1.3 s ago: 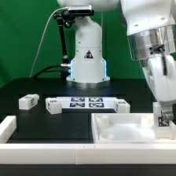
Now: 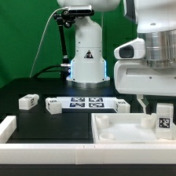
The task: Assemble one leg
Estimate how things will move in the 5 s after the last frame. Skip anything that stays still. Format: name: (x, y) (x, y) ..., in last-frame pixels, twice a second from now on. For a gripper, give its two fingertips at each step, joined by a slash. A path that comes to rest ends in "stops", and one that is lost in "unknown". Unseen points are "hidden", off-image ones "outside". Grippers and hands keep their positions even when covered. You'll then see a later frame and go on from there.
gripper: (152, 114)/outside (151, 115)/outside (157, 115)/(172, 116) (160, 115)/(169, 118) (166, 114)/(167, 119) (168, 115)/(165, 120) (169, 111)/(169, 123) (162, 110)/outside (154, 113)/outside (149, 117)/outside (156, 117)/(173, 117)

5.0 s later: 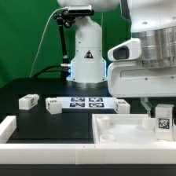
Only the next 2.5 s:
gripper: (156, 117)/(173, 117) (156, 117)/(170, 119) (160, 116)/(167, 120) (165, 115)/(166, 120) (165, 115)/(163, 122) (158, 113)/(170, 123)

